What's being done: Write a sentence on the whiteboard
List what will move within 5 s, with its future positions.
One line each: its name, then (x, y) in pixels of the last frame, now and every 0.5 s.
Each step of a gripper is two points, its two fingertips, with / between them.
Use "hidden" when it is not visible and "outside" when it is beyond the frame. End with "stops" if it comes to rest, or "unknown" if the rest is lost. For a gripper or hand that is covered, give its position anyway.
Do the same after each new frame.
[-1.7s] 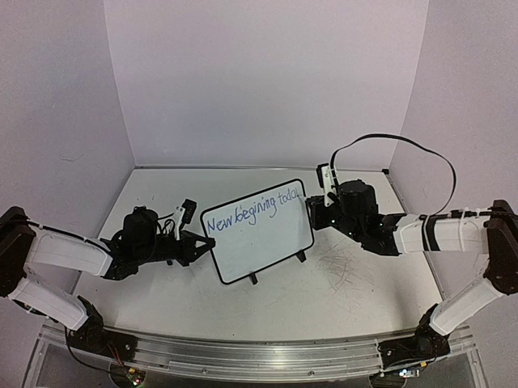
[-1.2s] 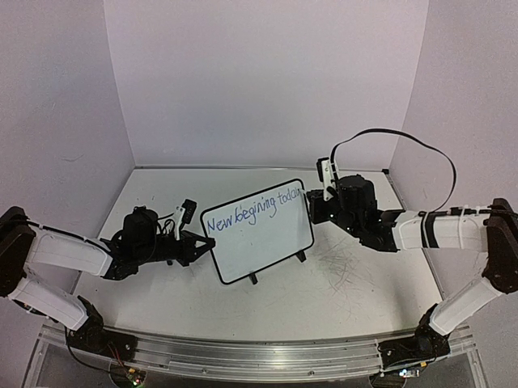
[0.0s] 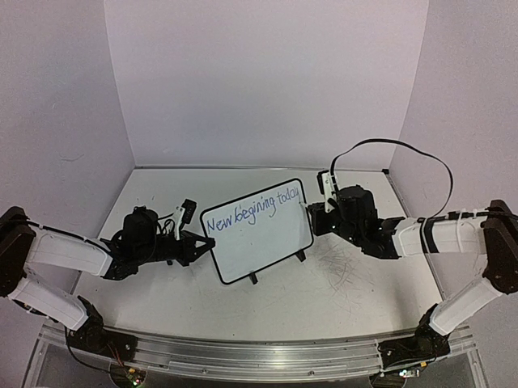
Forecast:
white marker pen: (312, 209) (309, 208) (313, 204) (315, 201) (313, 200) (333, 180) (339, 179) (341, 183) stops
left gripper: (215, 240)/(215, 245) (215, 240)/(215, 245) (214, 240)/(214, 245) (214, 240)/(214, 245) (213, 240)/(213, 245) (212, 241)/(212, 246) (203, 237)/(204, 242) (191, 231)/(193, 236) (178, 232)/(180, 238) (172, 248)/(168, 253) (174, 258)/(166, 260)
right gripper: (309, 205)/(308, 209) (305, 204)/(304, 208) (310, 200)/(308, 204) (312, 197)/(310, 201) (310, 196)/(308, 200) (330, 177)/(328, 181) (337, 176)/(334, 179) (339, 180)/(336, 184) stops

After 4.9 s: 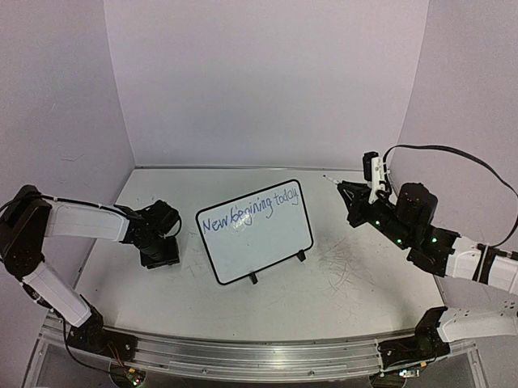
white marker pen: (341, 185) (342, 186) (338, 193) (308, 194) (282, 218) (273, 222) (268, 226) (261, 230) (258, 234) (291, 224) (360, 203)
dark marker cap: hidden hidden hidden (227, 215) (236, 229) (239, 234) (240, 237) (240, 238) hidden hidden (346, 199)
left gripper: (174, 258)/(166, 260) (172, 258)/(167, 259) (163, 225)/(160, 229) (210, 217)/(211, 221) (233, 229)/(235, 234) (237, 234)/(238, 239) (238, 235)/(239, 241) (239, 236)/(241, 241) (241, 237)/(243, 242) (239, 230)/(238, 236) (227, 203)/(223, 212)
right gripper: (339, 183)/(337, 187) (340, 183)/(338, 187) (335, 190)/(333, 194) (306, 191)/(305, 196) (279, 215)/(280, 221) (271, 219)/(272, 225) (265, 223)/(266, 229) (257, 227)/(259, 234) (254, 231)/(255, 238) (286, 221)/(287, 227) (356, 199)/(355, 204)

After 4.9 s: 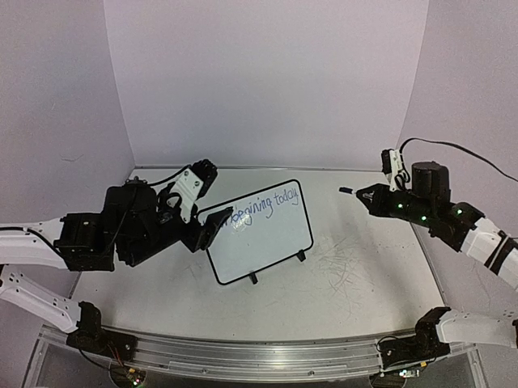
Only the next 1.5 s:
white marker pen: (361, 194) (359, 227) (348, 260) (343, 261)
dark marker cap: (346, 190) (346, 222) (341, 246) (336, 247)
left gripper: (231, 208)/(226, 217) (214, 190)/(216, 196) (209, 173)/(212, 179) (193, 131)/(197, 138)
right gripper: (357, 191)/(356, 196) (354, 222)/(352, 226) (355, 231)/(353, 237) (380, 184)/(378, 191)

